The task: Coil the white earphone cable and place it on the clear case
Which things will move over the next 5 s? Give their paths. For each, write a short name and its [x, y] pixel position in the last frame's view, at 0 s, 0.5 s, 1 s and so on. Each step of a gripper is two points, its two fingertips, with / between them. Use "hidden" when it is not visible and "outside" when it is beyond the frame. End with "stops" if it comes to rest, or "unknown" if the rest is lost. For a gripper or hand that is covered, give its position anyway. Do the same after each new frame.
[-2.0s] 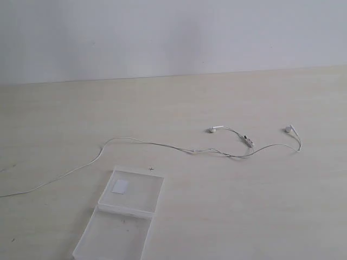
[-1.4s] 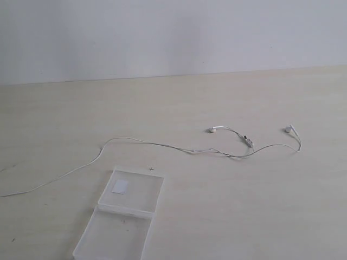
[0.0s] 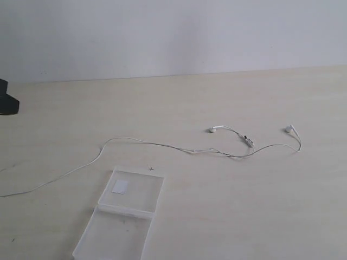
white earphone cable: [179, 149] [179, 149] [179, 149] [179, 149] [179, 149] [179, 149] [179, 149] [179, 148] [168, 134] [149, 100] [150, 91]
robot's left gripper: [13, 109]/[17, 109] [73, 138]/[89, 147] [82, 156]/[97, 164] [70, 167]/[86, 176] [76, 169]/[86, 175] [78, 171]/[87, 177] [78, 172]/[81, 174] [81, 156]/[81, 156] [78, 92]/[79, 93] [72, 15]/[72, 15] outside

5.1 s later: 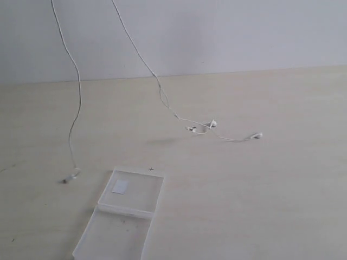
white earphone cable: [151, 89] [140, 89] [130, 89] [120, 87] [110, 85] [98, 91] [98, 100] [107, 99] [98, 100] [104, 95] [101, 93]
robot's right gripper: outside outside outside outside [333, 26]/[334, 26] [229, 28]/[229, 28] outside [141, 21]/[166, 11] [98, 9]/outside [53, 34]/[96, 13] [72, 1]/outside

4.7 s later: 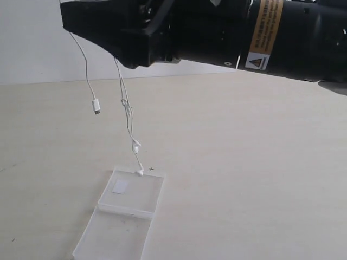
white earphone cable: [111, 87] [94, 96] [95, 114] [107, 96] [95, 114] [105, 108] [145, 103] [165, 90] [184, 77] [171, 74] [144, 72]
robot's right gripper: [58, 19]/[102, 3] [56, 11]/outside outside [15, 22]/[48, 11] [21, 17]/[44, 10] [54, 24]/[54, 24] [103, 4]/[103, 4] outside outside outside outside

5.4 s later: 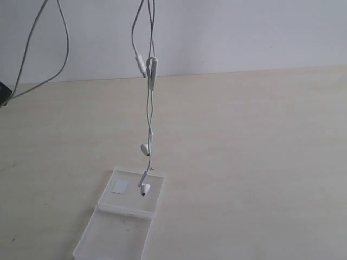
white earphone cable: [119, 70] [126, 67] [140, 70] [148, 75] [138, 87] [134, 88] [111, 120] [119, 124] [110, 102] [108, 114] [106, 120]
robot's left gripper: [8, 99]/[10, 98] outside/[23, 101] [6, 78]/[37, 72] [27, 12]/[50, 9] outside outside outside outside/[87, 0] [85, 7]/[94, 35] [84, 3]/[93, 30] outside/[93, 27]
robot's right gripper: outside outside outside outside outside outside [66, 29]/[66, 28] [58, 26]/[58, 26] outside outside outside

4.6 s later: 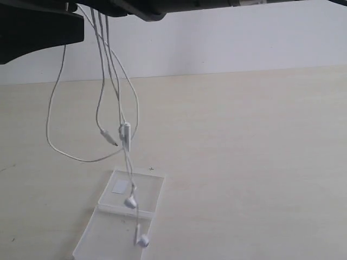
white earphone cable: [108, 118] [105, 120] [103, 121] [108, 115] [112, 110] [112, 103] [106, 93] [100, 83] [99, 80] [102, 77] [94, 75]
robot's left gripper: [84, 1]/[93, 29] outside/[93, 27] [111, 22]/[113, 59] [109, 36]/[110, 72] [115, 30]/[116, 66] [120, 32]/[120, 68] [120, 29]/[121, 64] [121, 29]/[122, 62] [123, 31]/[126, 55] [126, 43]/[128, 53] [127, 54]/[127, 56]

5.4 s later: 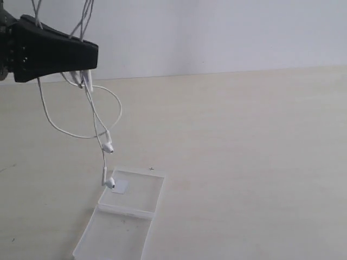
white earphone cable: [83, 75] [57, 73] [49, 87] [48, 107] [49, 121] [52, 132] [56, 147] [52, 145] [48, 151] [45, 158] [42, 161]
robot's left gripper: [103, 55]/[103, 57] [75, 53]/[75, 55] [63, 65]/[63, 67] [43, 89]/[44, 91] [42, 91]/[43, 93] [34, 108]/[35, 111] [50, 120]/[50, 123] [47, 117]/[48, 120] [59, 114]/[59, 116] [49, 128]/[50, 130] [67, 150]/[68, 152]
robot's right gripper: outside outside outside [81, 64]/[122, 50] [79, 80]/[118, 55] [83, 80]/[119, 55] [75, 91]/[107, 63] [73, 89]/[103, 61] [159, 43]/[159, 43] [117, 101]/[136, 84] [144, 63]/[172, 48]

